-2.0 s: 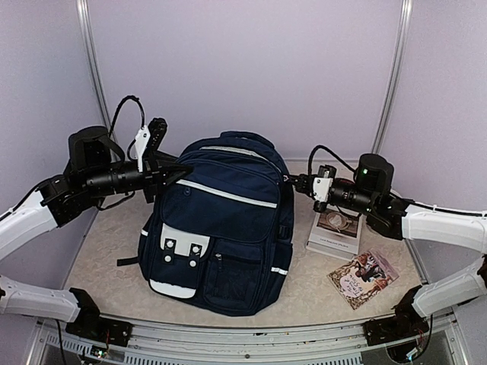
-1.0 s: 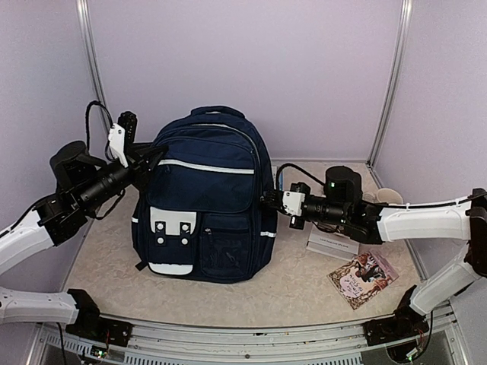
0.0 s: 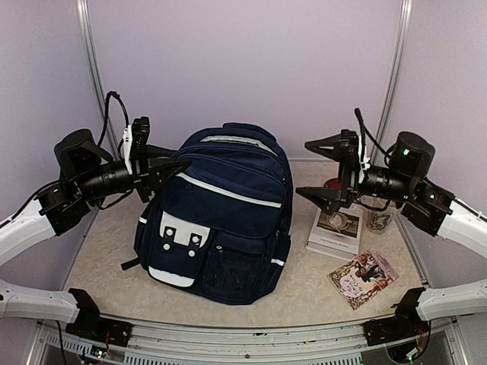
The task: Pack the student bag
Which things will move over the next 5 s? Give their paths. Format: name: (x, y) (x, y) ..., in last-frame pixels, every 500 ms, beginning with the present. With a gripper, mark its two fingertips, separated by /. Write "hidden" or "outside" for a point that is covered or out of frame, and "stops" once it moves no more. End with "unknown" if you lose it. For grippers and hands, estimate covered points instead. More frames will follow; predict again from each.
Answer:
navy backpack: (218, 217) (224, 233) (219, 247) (221, 244) (219, 240) (216, 237) (215, 236) (214, 239) (202, 239) (196, 236) (195, 231)
robot's left gripper: (187, 156)/(188, 159) (195, 168)/(195, 173) (203, 173)/(203, 177) (208, 160)/(210, 162) (208, 152)/(209, 154) (217, 160)/(217, 163) (219, 164)/(219, 167) (221, 169)/(221, 172) (187, 125)/(211, 133) (181, 161)/(212, 177) (203, 213)/(230, 240)
robot's right gripper: (297, 189)/(306, 147) (265, 160)/(280, 141) (260, 181)/(264, 174) (264, 193)/(264, 193) (245, 202)/(251, 201) (271, 210)/(287, 200) (264, 189)/(271, 171) (252, 202)/(252, 202) (236, 201)/(236, 201) (225, 189)/(225, 189) (219, 186)/(220, 186)

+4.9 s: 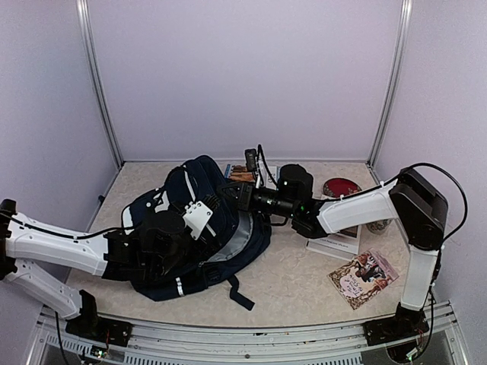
navy backpack: (195, 233) (195, 227) (196, 222) (189, 215) (159, 203) (153, 204) (160, 192) stops
dog picture book: (253, 178) (253, 178) (253, 178) (253, 178) (253, 178) (253, 178) (250, 177) (243, 176) (244, 176) (245, 176) (238, 176)
robot's left gripper: (194, 206)/(223, 231) (203, 215)/(230, 241) (197, 214)/(223, 235) (186, 207)/(192, 211) (144, 191)/(151, 193) (145, 190)/(151, 192) (172, 174)/(177, 176) (185, 180)/(190, 183) (185, 179)/(190, 182) (177, 173)/(182, 175) (180, 175)/(185, 177)
robot's right gripper: (219, 187)/(220, 187) (220, 185)/(220, 185) (220, 182)/(220, 182) (219, 169)/(232, 168) (269, 157)/(287, 157) (276, 178)/(289, 180) (269, 177)/(280, 182) (261, 170)/(267, 175) (254, 173)/(266, 178) (269, 173)/(280, 180) (259, 170)/(268, 180)

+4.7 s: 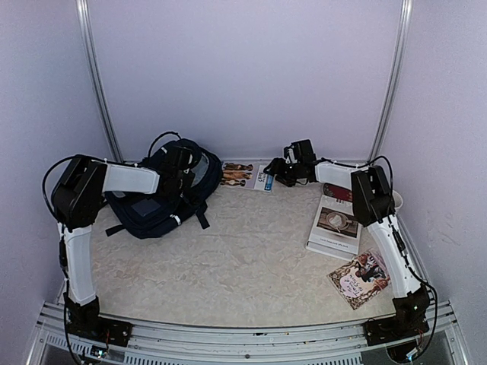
navy backpack: (164, 190) (163, 190) (162, 191) (158, 190) (153, 188) (150, 188) stops
dog picture book: (245, 176) (234, 176) (223, 176) (225, 177) (226, 177) (226, 177) (226, 177) (226, 177) (225, 177) stops
robot's left gripper: (177, 173)/(183, 175) (180, 175)/(185, 177) (180, 176)/(185, 177) (162, 164)/(167, 165) (164, 144)/(190, 152) (217, 164)/(237, 176) (225, 180)/(246, 191) (224, 184)/(239, 193) (222, 176)/(234, 190) (218, 181)/(226, 191) (225, 191)/(225, 191)
robot's right gripper: (265, 172)/(276, 179) (256, 169)/(264, 180) (242, 169)/(247, 178) (247, 167)/(257, 174) (251, 170)/(261, 176) (258, 160)/(266, 168) (261, 162)/(269, 169) (262, 165)/(270, 171) stops

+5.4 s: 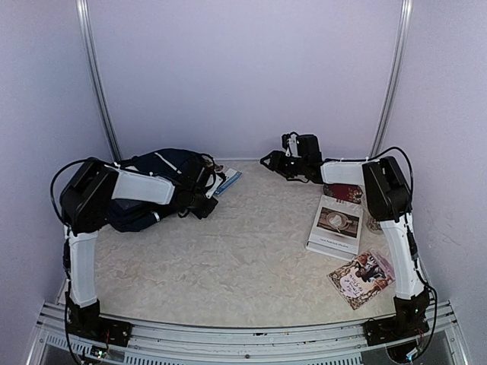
dog picture book: (217, 176) (217, 176) (217, 176) (213, 176) (209, 176) (205, 177) (202, 178) (203, 178) (203, 178) (201, 180) (199, 182)
robot's left gripper: (209, 203)/(209, 204) (207, 178)/(222, 185) (215, 183)/(232, 194) (216, 191)/(219, 193) (201, 199)/(201, 200) (195, 186)/(206, 190) (184, 193)/(196, 195) (183, 193)/(196, 195) (183, 193)/(196, 195) (181, 197)/(194, 199) (179, 199)/(191, 200)
robot's right gripper: (261, 162)/(270, 167) (248, 156)/(257, 161) (247, 159)/(254, 166) (242, 165)/(249, 171) (236, 170)/(243, 177) (228, 173)/(234, 179) (220, 176)/(226, 183) (219, 181)/(227, 187) (226, 177)/(235, 182) (219, 179)/(227, 185) (215, 184)/(222, 190)

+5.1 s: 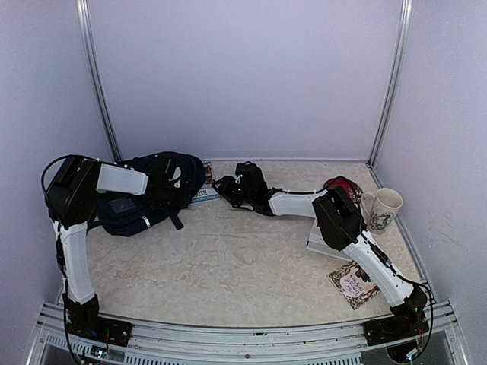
dog picture book: (198, 182) (198, 182) (198, 182) (198, 182) (197, 182) (196, 182) (216, 175) (234, 147) (245, 168) (254, 164) (267, 150)
robot's left gripper: (177, 201)/(190, 201) (175, 201)/(190, 200) (177, 201)/(192, 201) (176, 201)/(191, 200) (176, 200)/(190, 200) (177, 200)/(188, 199) (177, 196)/(191, 196) (193, 146)/(207, 155) (213, 160)/(220, 179) (229, 184)/(229, 185) (237, 170)/(236, 171)
robot's right gripper: (213, 186)/(220, 193) (212, 195)/(222, 200) (208, 195)/(216, 201) (220, 188)/(230, 194) (213, 189)/(221, 196) (207, 192)/(209, 195) (221, 195)/(221, 195) (262, 141)/(262, 141) (290, 183)/(290, 183) (296, 186)/(296, 176) (285, 171)/(285, 171)

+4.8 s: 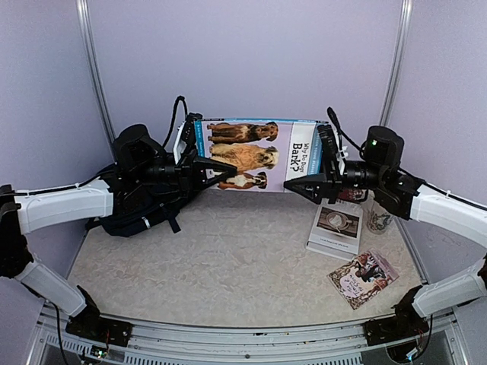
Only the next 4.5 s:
navy backpack: (147, 195) (147, 195) (147, 195) (147, 195) (147, 195) (162, 197) (183, 200) (205, 206) (230, 217) (223, 211)
dog picture book: (259, 155) (275, 143) (290, 150) (294, 150) (293, 151) (288, 157) (282, 164) (270, 179) (244, 207) (226, 204)
robot's left gripper: (236, 170)/(236, 171) (222, 150)/(230, 167) (184, 167)/(209, 169) (174, 180)/(196, 187) (160, 191)/(182, 197) (162, 190)/(176, 197) (169, 184)/(171, 184) (223, 196)/(224, 197) (231, 200)/(232, 202) (212, 189)/(214, 190)
robot's right gripper: (285, 183)/(284, 164) (295, 162)/(295, 161) (305, 162)/(305, 162) (306, 164)/(306, 164) (305, 164)/(305, 164) (304, 165)/(304, 165) (303, 161)/(303, 161) (280, 192)/(280, 192) (254, 207)/(254, 207) (244, 194)/(262, 198)

